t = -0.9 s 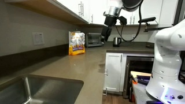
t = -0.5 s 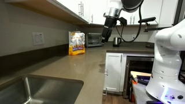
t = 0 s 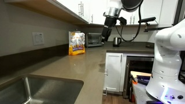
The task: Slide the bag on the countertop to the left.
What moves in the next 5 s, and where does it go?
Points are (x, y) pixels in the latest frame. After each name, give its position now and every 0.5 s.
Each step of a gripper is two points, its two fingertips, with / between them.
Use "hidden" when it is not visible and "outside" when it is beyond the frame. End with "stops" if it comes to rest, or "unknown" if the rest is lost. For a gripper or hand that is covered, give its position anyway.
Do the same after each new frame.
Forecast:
gripper: (106, 41)/(103, 42) (105, 38)/(103, 40) (101, 33)/(99, 36) (95, 29)/(92, 32) (90, 30)/(90, 34) (88, 30)/(88, 34) (86, 31)/(86, 35) (84, 32)/(85, 36) (83, 32)/(84, 36) (83, 35)/(84, 37) (83, 36)/(83, 36)

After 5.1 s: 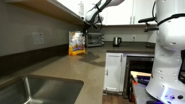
orange and white snack bag: (77, 43) (78, 43) (80, 44) (82, 44) (84, 45) (85, 45) (87, 46) (88, 46) (89, 47) stops
gripper: (83, 36)/(83, 36) (84, 36)/(84, 36) (83, 36)/(83, 36) (83, 36)/(83, 36) (87, 36)/(87, 36) (90, 36)/(90, 36) (90, 36)/(90, 36) (94, 38)/(94, 38) (100, 37)/(100, 37) (101, 31)/(102, 33) (100, 26)/(102, 29)

